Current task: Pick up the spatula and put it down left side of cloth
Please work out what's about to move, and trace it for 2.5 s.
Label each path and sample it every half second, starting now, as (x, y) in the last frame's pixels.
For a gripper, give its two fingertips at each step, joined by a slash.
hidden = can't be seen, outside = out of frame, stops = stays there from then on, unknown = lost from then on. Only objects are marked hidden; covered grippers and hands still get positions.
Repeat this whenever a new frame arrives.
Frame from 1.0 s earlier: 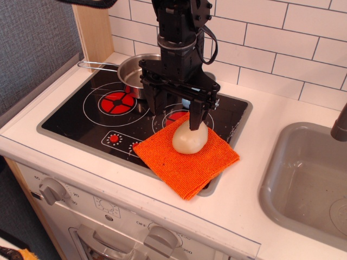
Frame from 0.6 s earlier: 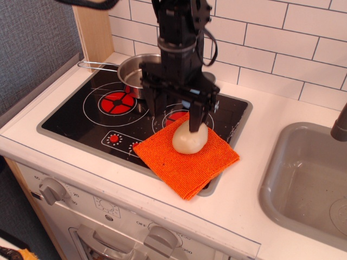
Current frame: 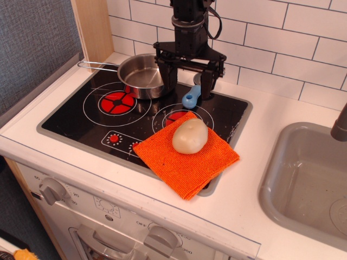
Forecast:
blue-handled spatula: (199, 88) (199, 88) (196, 85) (152, 84) (107, 110) (100, 122)
black robot gripper: (169, 90)/(205, 98) (177, 95)/(205, 102) (184, 93)/(202, 99) (139, 92)/(159, 98) (91, 118)/(115, 125) (80, 127)/(110, 135)

